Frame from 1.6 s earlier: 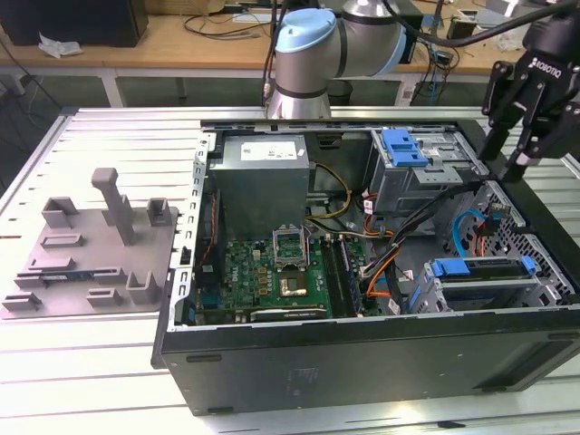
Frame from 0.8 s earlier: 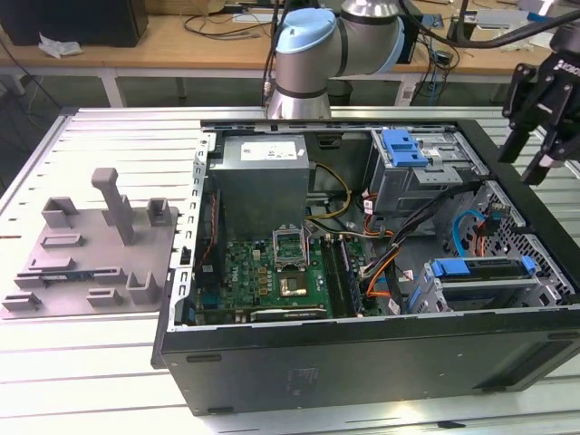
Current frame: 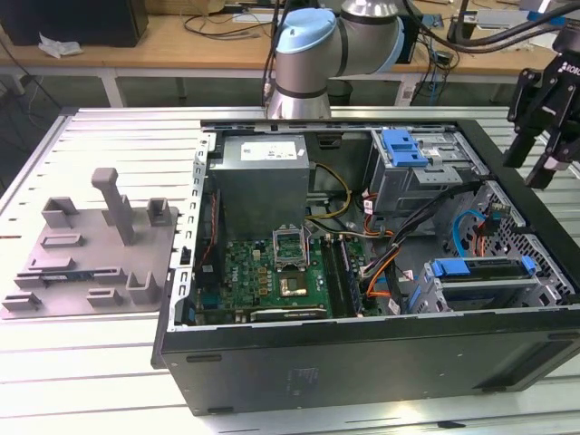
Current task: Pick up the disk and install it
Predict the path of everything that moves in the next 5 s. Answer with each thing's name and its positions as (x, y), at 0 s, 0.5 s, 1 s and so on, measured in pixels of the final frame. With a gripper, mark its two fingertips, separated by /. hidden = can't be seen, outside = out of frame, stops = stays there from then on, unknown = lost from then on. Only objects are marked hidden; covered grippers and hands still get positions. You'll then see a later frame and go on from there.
gripper: (521, 171)/(545, 190) (533, 181)/(561, 197) (538, 179)/(563, 194) (531, 185)/(555, 199) (526, 189)/(548, 204) (518, 195)/(538, 209) (509, 200)/(527, 213) (508, 199)/(525, 212) (509, 200)/(523, 212) (512, 204)/(520, 211) (514, 205)/(523, 212)

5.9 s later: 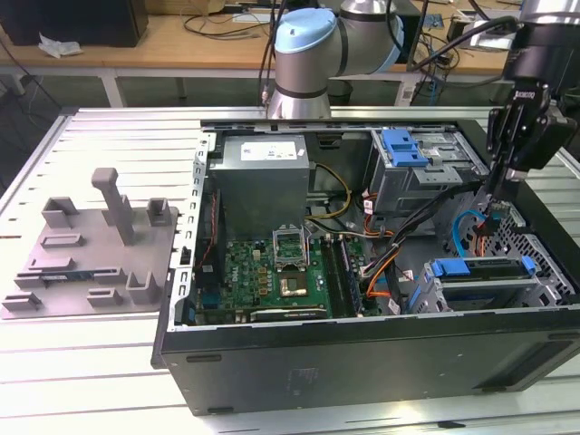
gripper: (503, 196)/(511, 201) (502, 198)/(510, 203) (505, 203)/(513, 209) (505, 206)/(514, 212) (504, 207)/(513, 213) (503, 205)/(512, 211) (504, 206)/(513, 212) stops

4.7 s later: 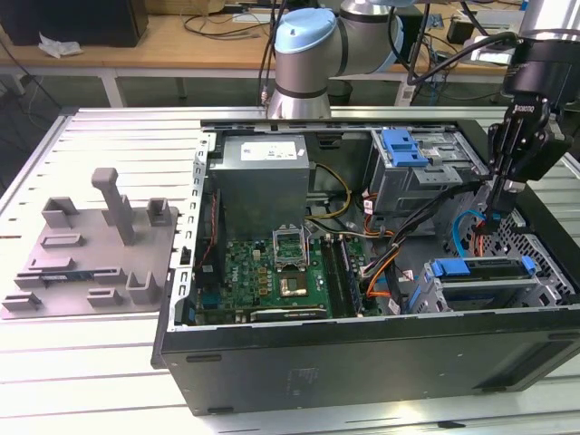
black SATA power connector: (497, 212) (497, 212) (497, 212) (497, 211) (497, 213) (501, 219) (507, 228) (510, 236) (511, 241) stops
gripper: (506, 209)/(510, 211) (507, 209)/(509, 211) (506, 209)/(509, 211) (504, 208)/(507, 210) (507, 211)/(509, 213) (512, 219)/(515, 222) (517, 226)/(520, 228) (522, 234)/(525, 237) (521, 238)/(524, 242) (519, 240)/(522, 244) (519, 243)/(522, 247)

